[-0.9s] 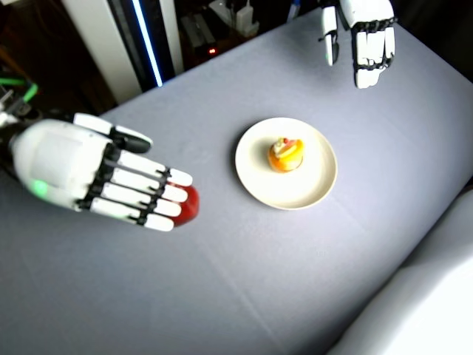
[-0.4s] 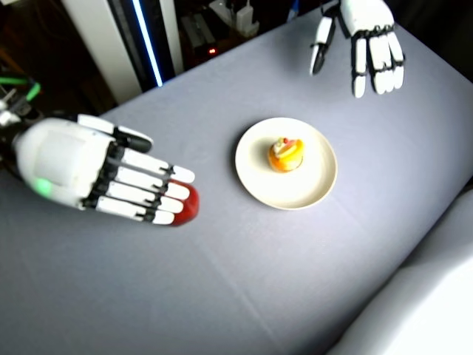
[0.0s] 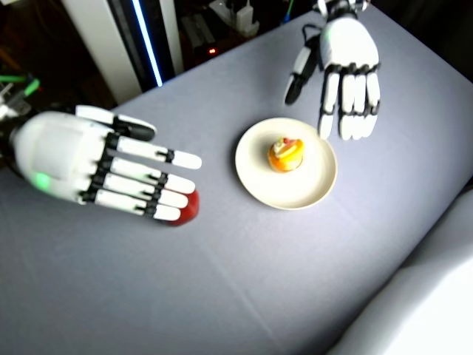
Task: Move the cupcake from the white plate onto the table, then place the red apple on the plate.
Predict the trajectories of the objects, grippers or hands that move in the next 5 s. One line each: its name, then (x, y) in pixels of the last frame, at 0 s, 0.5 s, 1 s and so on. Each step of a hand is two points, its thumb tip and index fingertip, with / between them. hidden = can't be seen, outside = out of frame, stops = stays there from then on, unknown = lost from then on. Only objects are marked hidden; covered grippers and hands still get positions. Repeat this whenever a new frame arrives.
orange frosted cupcake: (286, 155) (286, 155) (287, 151) (329, 118) (338, 91) (333, 88) stops
left robot hand: (154, 133)/(200, 163) (163, 129)/(212, 143) (164, 126)/(214, 142) (164, 128)/(213, 144) (163, 130)/(210, 147) (162, 132)/(209, 148) (160, 134)/(207, 150) (159, 144)/(218, 159) (161, 174)/(211, 195) (187, 169)/(234, 186) (266, 128)/(304, 128)
right robot hand: (288, 103)/(324, 138) (268, 129)/(296, 172) (276, 141)/(289, 167) (315, 110)/(328, 132) (324, 84)/(337, 102) (320, 84)/(336, 105) (309, 85)/(344, 112) (304, 72)/(357, 90) (304, 60)/(363, 65) (306, 58)/(368, 60) (306, 58)/(368, 61)

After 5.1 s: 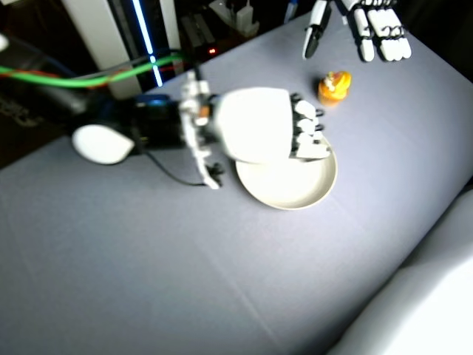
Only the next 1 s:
left robot hand: (285, 118)/(320, 115) (289, 129)/(327, 136) (286, 127)/(339, 128)

